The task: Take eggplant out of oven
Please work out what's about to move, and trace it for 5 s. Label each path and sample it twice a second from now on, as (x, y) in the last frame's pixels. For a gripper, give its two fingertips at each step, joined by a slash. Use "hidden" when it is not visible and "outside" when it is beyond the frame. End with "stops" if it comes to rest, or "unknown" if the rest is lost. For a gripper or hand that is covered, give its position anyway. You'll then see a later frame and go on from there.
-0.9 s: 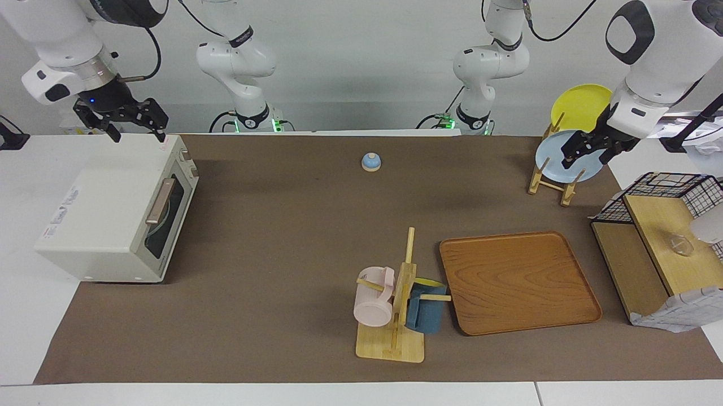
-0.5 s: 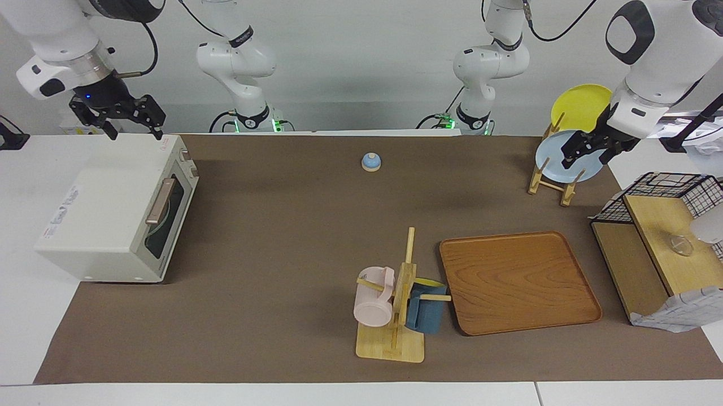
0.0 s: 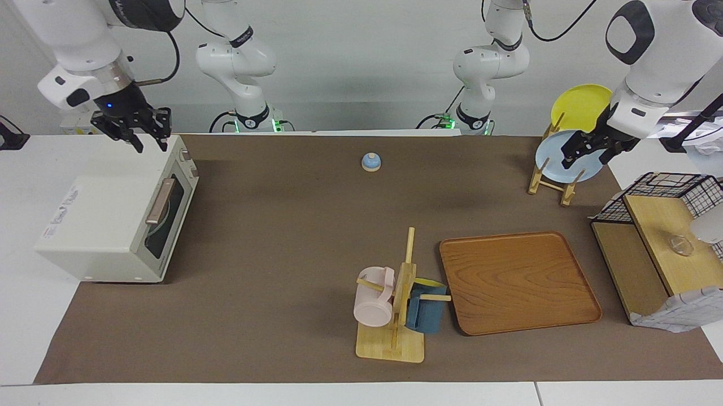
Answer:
oven door: (169, 212) (170, 212) (174, 213) (186, 220) (201, 230) stops
pale green plate: hidden hidden hidden (155, 219) (155, 219) (160, 220) (166, 221) (200, 222) (309, 223) (370, 223) (376, 223)
dark eggplant: hidden hidden hidden hidden hidden (171, 223) (171, 223) (205, 222) (310, 222) (369, 222) (375, 222)
robot's left gripper: (568, 165)/(605, 160) (568, 165)/(605, 160) (568, 165)/(605, 160) (568, 165)/(605, 160) (568, 165)/(605, 160) (568, 165)/(605, 160) (568, 165)/(605, 160) (568, 165)/(605, 160) (568, 165)/(605, 160) (568, 164)/(605, 159) (516, 188)/(550, 185)
robot's right gripper: (147, 147)/(170, 146) (165, 189)/(166, 189) (169, 196)/(170, 196) (216, 218)/(216, 218) (243, 245)/(244, 245) (206, 222)/(226, 225) (198, 218)/(216, 221) (223, 218)/(224, 218) (342, 218)/(342, 218) (402, 224)/(405, 225) (320, 224)/(339, 228)

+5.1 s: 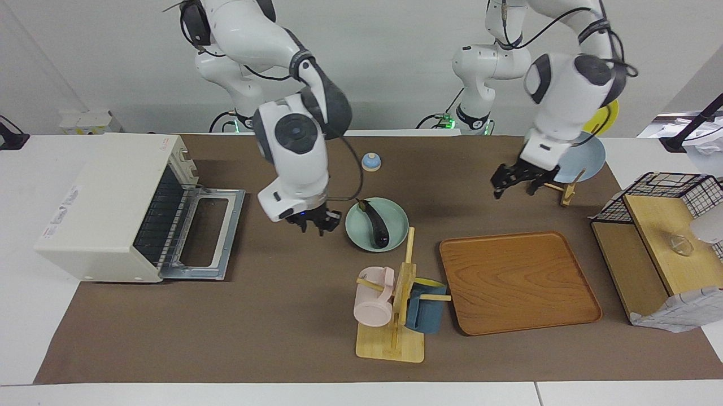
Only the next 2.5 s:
oven door: (204, 233) (204, 233) (202, 231) (186, 221) (169, 212) (169, 212)
dark eggplant: (375, 222) (375, 222) (375, 222) (400, 231) (481, 257) (530, 275)
robot's left gripper: (501, 195)/(533, 191) (392, 215)/(420, 211) (382, 224)/(410, 221) (380, 228)/(395, 226) (514, 265)/(526, 263) (528, 281)/(542, 280)
robot's right gripper: (307, 225)/(323, 229) (263, 232)/(263, 232) (243, 230)/(243, 230) (216, 210)/(216, 210) (155, 165)/(176, 165) (129, 139)/(169, 140)

